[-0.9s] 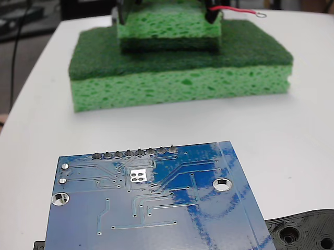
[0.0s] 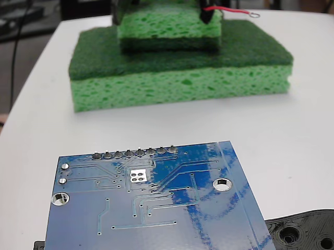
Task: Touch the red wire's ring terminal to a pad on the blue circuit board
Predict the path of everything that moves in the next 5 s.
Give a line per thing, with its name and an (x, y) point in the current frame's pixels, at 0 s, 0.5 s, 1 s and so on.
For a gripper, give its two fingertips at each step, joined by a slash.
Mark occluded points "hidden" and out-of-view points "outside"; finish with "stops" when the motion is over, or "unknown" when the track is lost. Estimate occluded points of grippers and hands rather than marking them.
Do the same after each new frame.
red wire with ring terminal: (232, 10) hidden hidden (96, 66) (117, 97) (131, 130) (131, 142) (130, 147) (130, 152) (131, 154) (217, 38)
black robot gripper: (117, 24)/(205, 23) outside outside (3, 56)/(103, 64) (16, 69)/(121, 84) (31, 84)/(135, 106) (34, 90)/(135, 114) (34, 93)/(135, 118) (35, 96)/(136, 122) (35, 96)/(136, 122) (42, 32)/(180, 35)

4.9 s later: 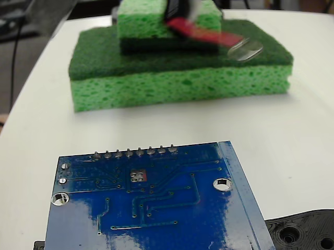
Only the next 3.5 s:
red wire with ring terminal: (217, 38) hidden hidden (225, 1) (238, 9) (246, 15) stops
black robot gripper: (42, 32)/(180, 35) outside outside (110, 14)/(197, 14) (121, 20)/(209, 21) (129, 23)/(216, 26) stops

